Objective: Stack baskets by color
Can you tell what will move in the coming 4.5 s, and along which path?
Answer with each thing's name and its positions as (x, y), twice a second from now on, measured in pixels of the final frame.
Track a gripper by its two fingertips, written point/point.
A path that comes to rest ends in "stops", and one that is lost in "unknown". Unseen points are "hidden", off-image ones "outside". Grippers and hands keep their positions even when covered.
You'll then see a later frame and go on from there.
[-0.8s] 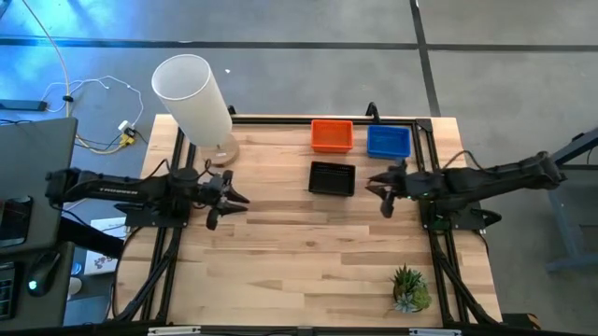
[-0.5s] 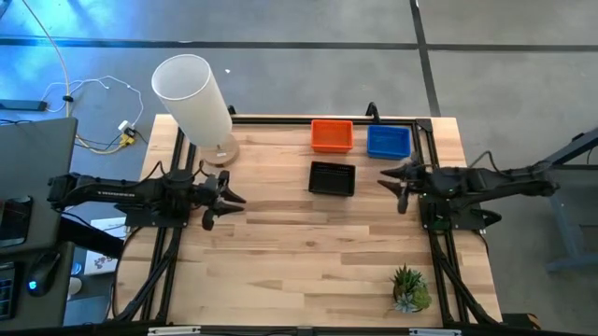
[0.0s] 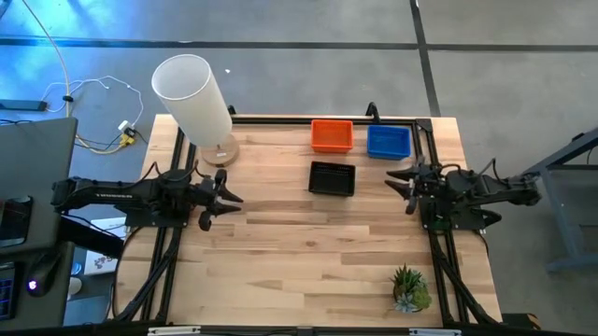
robot's left gripper: (243, 203)/(241, 209) (241, 202)/(239, 208) (234, 193)/(232, 200) (232, 190)/(230, 197) stops

